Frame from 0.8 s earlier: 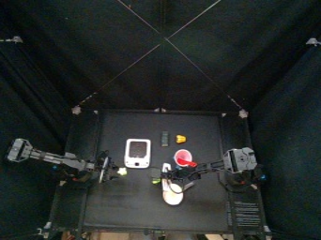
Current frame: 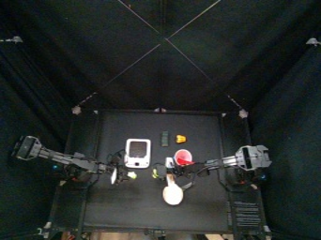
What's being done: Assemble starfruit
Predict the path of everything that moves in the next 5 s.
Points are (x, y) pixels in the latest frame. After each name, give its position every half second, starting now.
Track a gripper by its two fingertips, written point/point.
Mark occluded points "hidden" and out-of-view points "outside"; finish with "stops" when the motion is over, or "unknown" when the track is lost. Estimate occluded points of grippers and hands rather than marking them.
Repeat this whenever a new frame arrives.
green starfruit half: (132, 175) (131, 185) (142, 185) (144, 181) (149, 183) stops
green starfruit half: (156, 173) (157, 173) (157, 174) (158, 175) (158, 175) (159, 177) (158, 178) stops
left gripper: (129, 178)/(131, 172) (128, 188)/(133, 183) (139, 187)/(144, 183) (141, 183)/(147, 180) (147, 184)/(152, 180) stops
right gripper: (157, 170)/(155, 176) (159, 170)/(157, 177) (160, 171)/(157, 178) (160, 172)/(158, 179) (160, 172)/(158, 179) (161, 174)/(159, 181) (160, 175)/(160, 182) stops

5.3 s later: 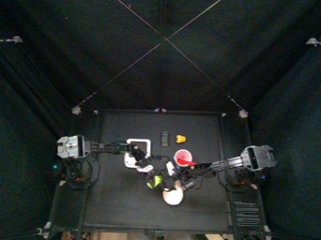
left gripper: (148, 185)/(153, 181) (148, 185)/(153, 181) (148, 185)/(153, 181) (148, 185)/(153, 181) (148, 185)/(153, 181) (148, 184)/(154, 182) (148, 183)/(155, 182) (145, 181)/(152, 179) (143, 178)/(149, 176) (137, 174)/(144, 171) (137, 174)/(143, 171)
right gripper: (160, 177)/(159, 184) (159, 178)/(158, 185) (158, 178)/(158, 185) (158, 178)/(158, 185) (157, 178)/(158, 186) (157, 177)/(159, 186) (157, 177)/(159, 187) (159, 178)/(161, 188) (160, 179)/(162, 188) (165, 178)/(167, 188) (168, 175)/(170, 185)

